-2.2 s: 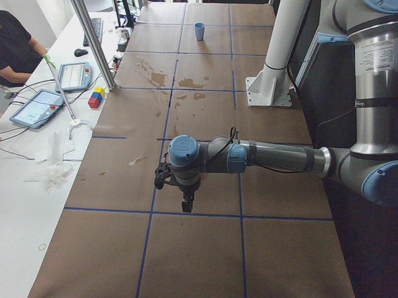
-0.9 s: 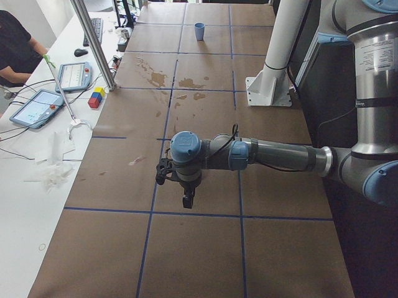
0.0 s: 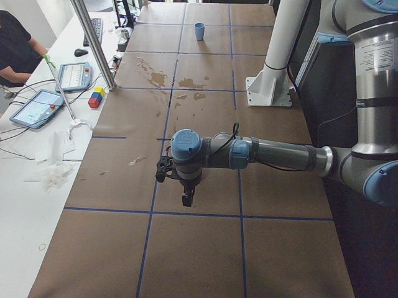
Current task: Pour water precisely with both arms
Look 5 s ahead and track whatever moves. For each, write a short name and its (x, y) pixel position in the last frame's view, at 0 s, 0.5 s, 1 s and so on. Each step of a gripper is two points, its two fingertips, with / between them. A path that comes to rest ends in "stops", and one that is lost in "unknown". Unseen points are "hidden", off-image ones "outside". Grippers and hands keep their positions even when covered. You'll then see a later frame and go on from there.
light green bowl: hidden hidden (189, 163) (189, 163) (189, 163) (189, 163) (189, 157) (190, 129) (190, 102) (191, 86) (191, 83)
robot's left gripper: (190, 202)/(195, 180) (187, 195)/(194, 174) (189, 183)/(191, 164) (190, 180)/(191, 163) (192, 179)/(192, 162) (189, 178)/(189, 163) (191, 176)/(191, 168) (187, 157)/(187, 157) (187, 111)/(187, 110) (193, 92)/(193, 91) (192, 90)/(192, 90)

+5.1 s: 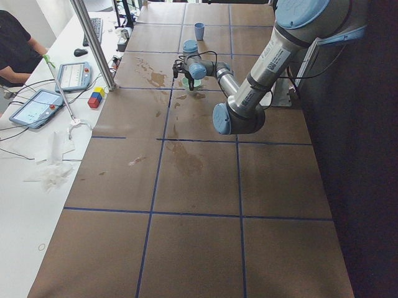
robot's left gripper: (192, 90)/(192, 90) (194, 92)/(194, 92) (193, 92)/(193, 89) (190, 84)/(189, 71) (189, 86)/(189, 73) (187, 92)/(187, 78) stops
robot's right gripper: (210, 4)/outside (211, 4)/outside (211, 4)/outside (210, 4)/outside (208, 8)/(203, 4) (210, 21)/(206, 17) (209, 26)/(207, 21) (209, 22)/(207, 16) (207, 21)/(205, 15) (206, 22)/(204, 15) (206, 24)/(205, 17)

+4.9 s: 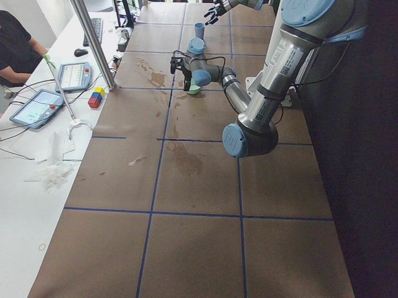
robot's right gripper: (206, 24)/(205, 17) (207, 26)/(205, 19) (206, 29)/(205, 22) (206, 31)/(205, 24) (205, 34)/(204, 27) (205, 35)/(204, 28) (204, 34)/(203, 27) (202, 34)/(202, 27) (201, 34)/(200, 27) stops

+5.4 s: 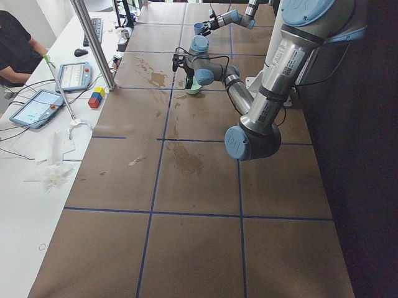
blue cup: (199, 31) (199, 31) (198, 31) (197, 31) (194, 31) (190, 33) (186, 39) (185, 43) (187, 48) (189, 53) (190, 55)
robot's right gripper: (198, 35)/(198, 28) (198, 35)/(198, 28) (198, 35)/(197, 28) (197, 34)/(197, 28) (194, 32)/(193, 26) (188, 38)/(187, 31) (184, 43)/(183, 35) (186, 55)/(184, 47) (189, 62)/(186, 53) (190, 66)/(185, 55) (190, 68)/(186, 57)

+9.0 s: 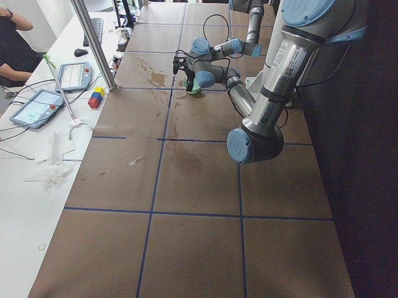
blue cup: hidden hidden (193, 52) (195, 40) (198, 30) stops
robot's right gripper: (193, 69)/(189, 58) (192, 67)/(190, 57) (193, 60)/(192, 52) (194, 46)/(193, 39) (198, 31)/(197, 25) (199, 31)/(199, 25) (199, 32)/(199, 26) (199, 33)/(199, 27) (199, 35)/(199, 29) (199, 34)/(199, 28) (200, 32)/(200, 27)

